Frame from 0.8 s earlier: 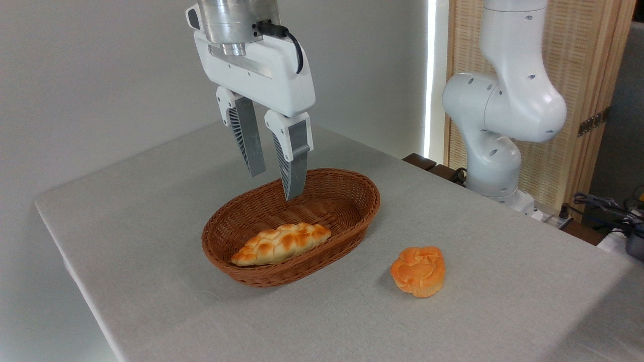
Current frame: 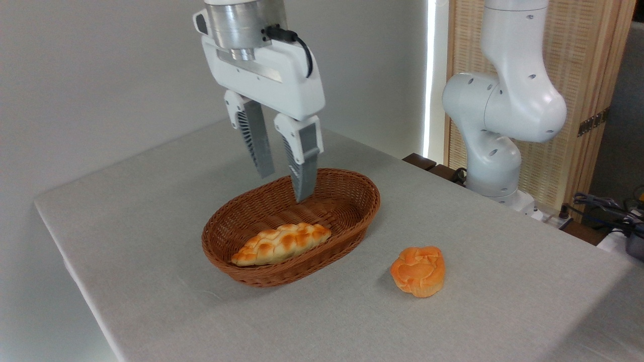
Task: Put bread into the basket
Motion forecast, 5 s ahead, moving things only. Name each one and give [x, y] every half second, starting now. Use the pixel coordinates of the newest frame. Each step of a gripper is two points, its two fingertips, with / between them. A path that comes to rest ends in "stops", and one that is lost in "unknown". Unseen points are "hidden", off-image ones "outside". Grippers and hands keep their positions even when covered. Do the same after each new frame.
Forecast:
round orange bread bun: [419, 271] [419, 271] [419, 271] [421, 274] [422, 269] [423, 269] [409, 253] [335, 187] [334, 195] [333, 208] [333, 208]
white robot gripper with gray fingers: [268, 176]/[304, 200] [334, 201]/[368, 227] [399, 226]/[433, 254] [411, 256]/[442, 285] [416, 261]/[445, 287] [420, 265]/[441, 282] [408, 251]/[423, 262] [331, 183]/[347, 194] [334, 192]/[344, 202] [327, 187]/[342, 199] [281, 166]/[307, 186]

